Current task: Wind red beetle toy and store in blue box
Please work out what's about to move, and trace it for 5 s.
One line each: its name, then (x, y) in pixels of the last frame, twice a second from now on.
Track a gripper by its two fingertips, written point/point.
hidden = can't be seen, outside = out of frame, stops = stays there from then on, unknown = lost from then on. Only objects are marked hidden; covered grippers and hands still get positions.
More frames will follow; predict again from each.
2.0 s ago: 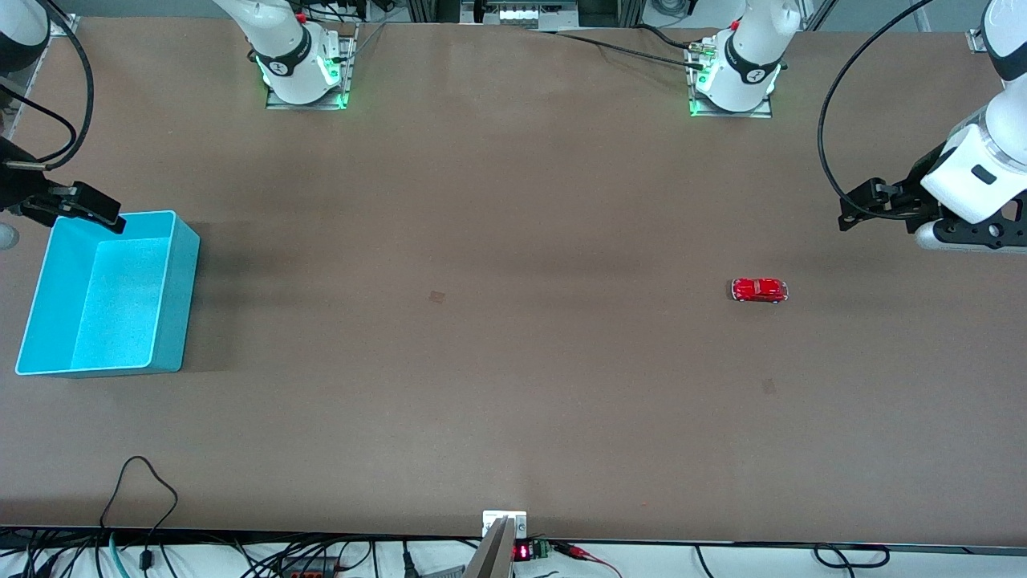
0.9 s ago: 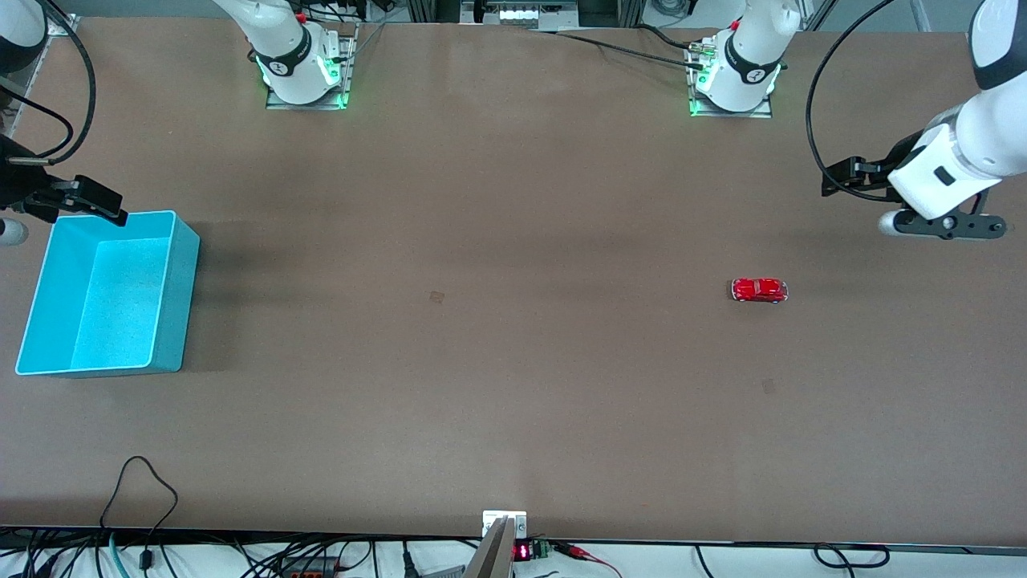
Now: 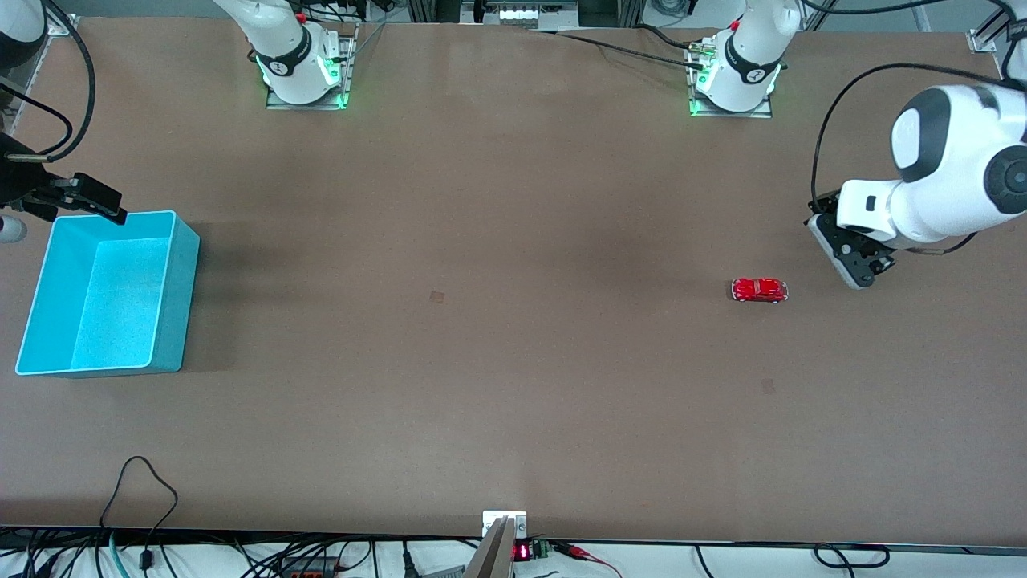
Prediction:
red beetle toy car: (759, 291) (759, 291) (759, 291) (759, 291) (759, 291) (761, 291) (785, 292) (823, 292) (808, 292) (679, 295) (480, 297)
robot's left gripper: (810, 222)/(838, 263) (793, 260)/(806, 302) (780, 267)/(786, 308) (768, 271)/(771, 306) (761, 279)/(762, 299) (762, 281)/(763, 298) (789, 282)/(790, 299) (826, 282)/(829, 300) (828, 276)/(833, 305) (842, 260)/(848, 301) (856, 238)/(867, 282)

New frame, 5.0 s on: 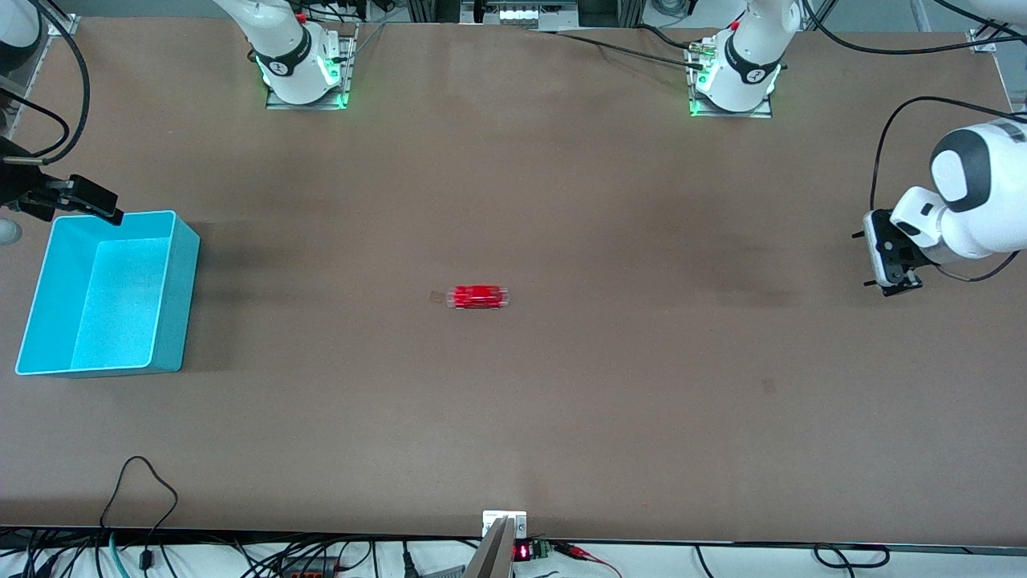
red beetle toy car: (477, 297) (320, 297) (232, 297) (221, 297) stops
robot's left gripper: (857, 238)/(868, 281) (880, 206)/(901, 249) (883, 186)/(914, 229) (853, 176)/(901, 208) (820, 181)/(880, 194) (823, 198)/(884, 206) (840, 224)/(901, 224) (830, 221)/(889, 219) (840, 218)/(902, 217) stops
robot's right gripper: (62, 217)/(124, 221) (62, 217)/(124, 221) (62, 217)/(124, 221) (63, 218)/(125, 221) (86, 230)/(145, 231) (141, 281)/(192, 273) (176, 299)/(213, 267) (197, 312)/(217, 271) (217, 311)/(228, 270) (221, 315)/(230, 276) (231, 307)/(234, 287)

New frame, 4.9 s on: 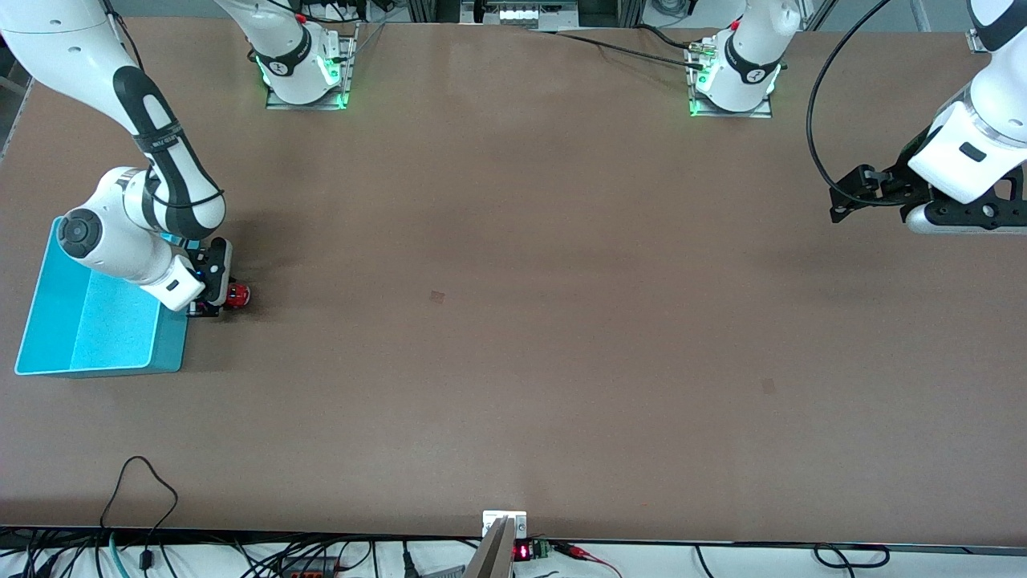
red beetle toy car: (221, 297) (210, 314) (173, 312) (135, 308) (120, 291) (125, 291) (138, 291) stops
robot's right gripper: (230, 309)/(234, 282) (215, 328)/(223, 308) (183, 352)/(206, 335) (139, 318)/(162, 310) (114, 299)/(136, 296) (121, 300)/(142, 299) (136, 298)/(156, 297) (132, 298)/(160, 297) (90, 304)/(132, 299) (85, 292)/(133, 285) (94, 277)/(149, 276)

